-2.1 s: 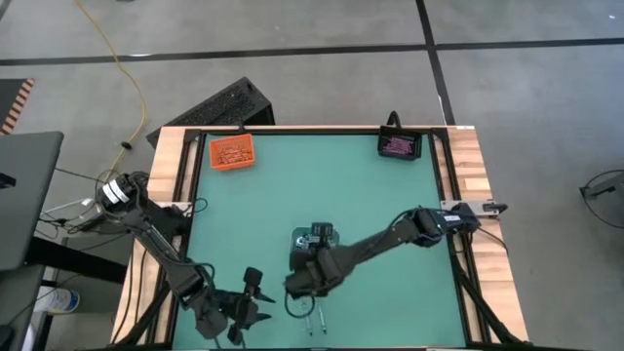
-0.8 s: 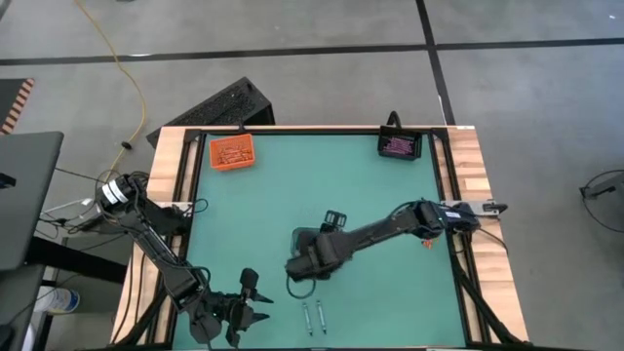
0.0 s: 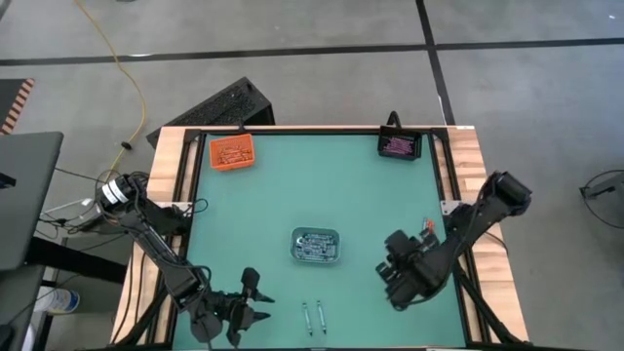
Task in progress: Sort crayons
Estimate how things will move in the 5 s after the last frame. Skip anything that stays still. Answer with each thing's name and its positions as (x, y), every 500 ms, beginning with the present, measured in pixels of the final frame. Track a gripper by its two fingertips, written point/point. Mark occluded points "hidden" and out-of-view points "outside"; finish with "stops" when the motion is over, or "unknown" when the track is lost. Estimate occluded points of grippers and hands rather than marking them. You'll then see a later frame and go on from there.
blue crayon: (422, 233) (422, 233) hidden hidden hidden hidden (412, 233) (404, 239) stops
robot's left gripper: (275, 304)/(271, 316) (276, 304)/(273, 316) (276, 304)/(273, 316) (278, 302)/(274, 314) (281, 297)/(278, 309) (284, 293)/(282, 306) stops
robot's right gripper: (392, 248)/(400, 242) (412, 239)/(422, 236) (415, 239)/(425, 237) (411, 232)/(421, 230) (416, 229)/(426, 227) (413, 231)/(423, 231) (409, 238)/(415, 237) (404, 244)/(410, 243) (405, 250)/(411, 247) (408, 256)/(413, 253) (411, 257)/(414, 255)

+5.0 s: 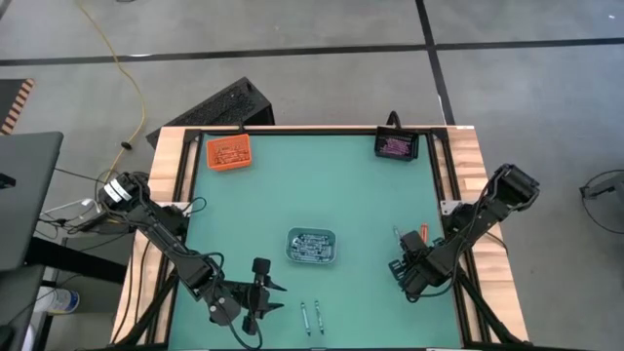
orange crayon: hidden (405, 242) (385, 238) (366, 237) (349, 249) (332, 261) (318, 271) (314, 270) hidden hidden hidden
robot's left gripper: (287, 292)/(284, 305) (287, 292)/(284, 305) (287, 292)/(284, 305) (287, 282)/(286, 294) (303, 274)/(302, 289) (315, 262)/(313, 277) (318, 257)/(316, 272) (316, 271)/(316, 273) (313, 276)/(313, 276) (282, 221)/(282, 222) (247, 176)/(247, 176)
robot's right gripper: (411, 257)/(414, 255) (414, 254)/(414, 254) (401, 246)/(401, 246) (370, 247)/(370, 247) (340, 263)/(340, 263) (331, 276)/(331, 276) (323, 271)/(323, 271) (321, 271)/(321, 271) (324, 270)/(325, 263) (325, 289)/(326, 275) (321, 318)/(317, 306)

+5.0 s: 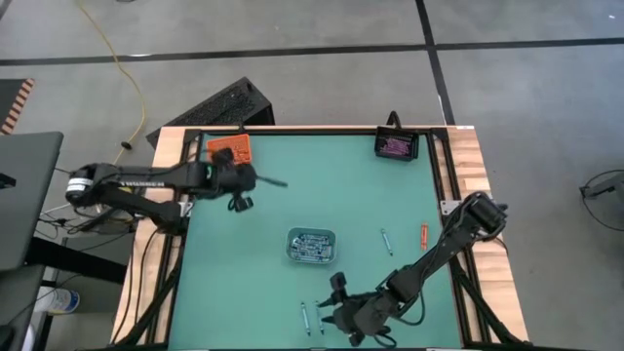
robot's left gripper: (247, 176)/(247, 176) (233, 162)/(233, 162) (228, 161)/(229, 162) (234, 151)/(234, 151) (233, 144)/(235, 153) (262, 195)/(260, 208) (285, 284)/(277, 294) (303, 316)/(293, 324) (310, 314)/(300, 322) (306, 312)/(297, 319) (297, 313)/(297, 313)
robot's right gripper: (321, 318)/(317, 306) (326, 323)/(320, 313) (323, 316)/(316, 307) (327, 317)/(320, 307) (332, 321)/(327, 312) (341, 325)/(337, 316) (346, 332)/(342, 322) (351, 338)/(347, 328) (353, 340)/(349, 330) (352, 338)/(349, 328) (351, 335)/(348, 325)

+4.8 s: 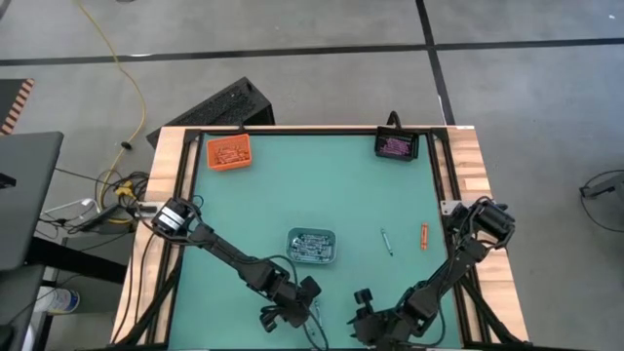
blue crayon: (307, 319) (306, 319) (303, 307) hidden (304, 241) (305, 242) (307, 244) stops
robot's left gripper: (299, 313)/(297, 315) (295, 312)/(294, 312) (293, 303)/(293, 303) (302, 273)/(302, 273) (310, 234)/(310, 234) (306, 231)/(304, 236) (310, 246)/(304, 256) (312, 289)/(304, 298) (314, 309)/(305, 316) (321, 316)/(312, 323) (315, 317)/(314, 317)
robot's right gripper: (351, 336)/(348, 326) (351, 335)/(348, 325) (351, 335)/(348, 325) (353, 337)/(350, 327) (357, 336)/(354, 326) (358, 335)/(355, 325) (361, 330)/(359, 320) (367, 317)/(368, 308) stops

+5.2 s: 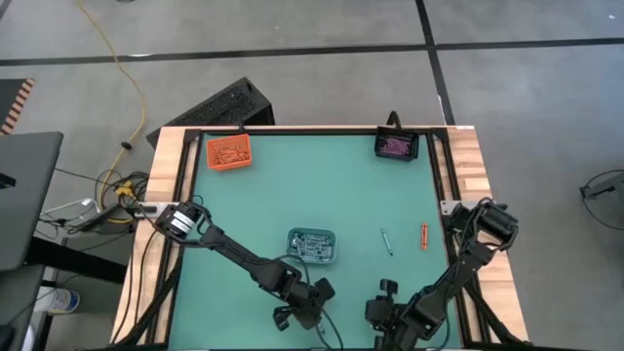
blue crayon: (319, 317) (316, 299) (315, 287) hidden hidden hidden hidden hidden hidden hidden (314, 248)
robot's left gripper: (315, 316)/(315, 316) (319, 289)/(318, 289) (308, 281)/(307, 282) (323, 295)/(315, 302) (319, 296)/(318, 297) (321, 295)/(321, 295) (320, 277)/(320, 277) (322, 234)/(322, 234) (315, 238)/(315, 239) (316, 235)/(313, 245) (303, 236)/(299, 249)
robot's right gripper: (367, 319)/(368, 309) (367, 319)/(369, 309) (373, 322)/(374, 313) (372, 323)/(374, 313) (373, 322)/(374, 313) (373, 320)/(375, 311) (376, 323)/(377, 313) (381, 325)/(382, 315) (386, 324)/(388, 315) (384, 311)/(387, 302) (388, 261)/(394, 255)

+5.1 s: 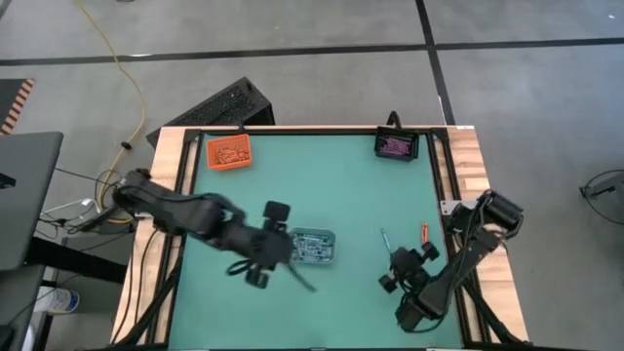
orange crayon: (424, 236) hidden hidden hidden hidden (405, 236) (370, 234) (345, 274) (321, 308) (313, 327) (308, 326)
robot's left gripper: (295, 242)/(290, 255) (267, 268)/(262, 280) (263, 280)/(257, 292) (262, 281)/(257, 293) (262, 281)/(257, 293) (261, 280)/(256, 292) (270, 281)/(266, 294) (294, 294)/(291, 308) (314, 298)/(311, 315) (315, 319)/(309, 335) (322, 325)/(320, 333)
robot's right gripper: (392, 254)/(399, 248) (415, 230)/(423, 227) (420, 236)/(428, 234) (416, 242)/(423, 241) (415, 243)/(417, 243) (409, 244)/(409, 244) (377, 238)/(377, 238) (345, 267)/(345, 267) (328, 303)/(328, 303) (320, 315)/(320, 315) (317, 315)/(317, 315)

